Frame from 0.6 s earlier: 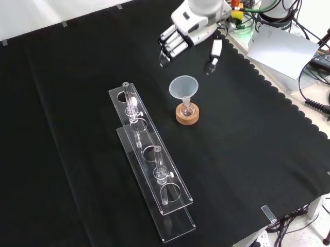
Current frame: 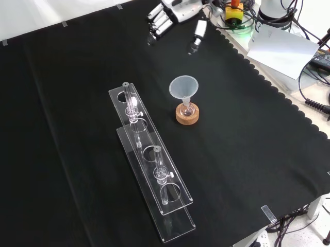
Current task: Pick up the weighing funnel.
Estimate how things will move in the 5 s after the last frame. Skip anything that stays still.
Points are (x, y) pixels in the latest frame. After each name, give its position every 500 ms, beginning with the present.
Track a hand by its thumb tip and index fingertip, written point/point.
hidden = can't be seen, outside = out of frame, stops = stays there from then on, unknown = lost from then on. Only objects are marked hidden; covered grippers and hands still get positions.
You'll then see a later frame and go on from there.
white five-fingered robot hand: (190, 53)/(151, 44) (173, 60)/(137, 53) (158, 69)/(125, 65) (150, 82)/(117, 82) (150, 90)/(119, 90) (150, 94)/(120, 95) (149, 97)/(121, 97) (148, 98)/(121, 99) (147, 99)/(122, 99) (147, 99)/(123, 100) (148, 98)/(126, 98)

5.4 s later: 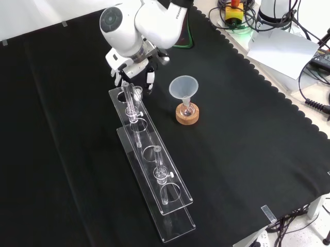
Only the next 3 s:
small glass weighing funnel with white powder: (137, 96) (136, 93) (135, 89) (135, 86) (134, 85) (134, 78) (134, 72)
white five-fingered robot hand: (148, 93)/(126, 92) (147, 90)/(125, 89) (147, 86)/(125, 85) (146, 83)/(124, 82) (146, 82)/(124, 81) (145, 75)/(123, 71) (145, 69)/(124, 64)

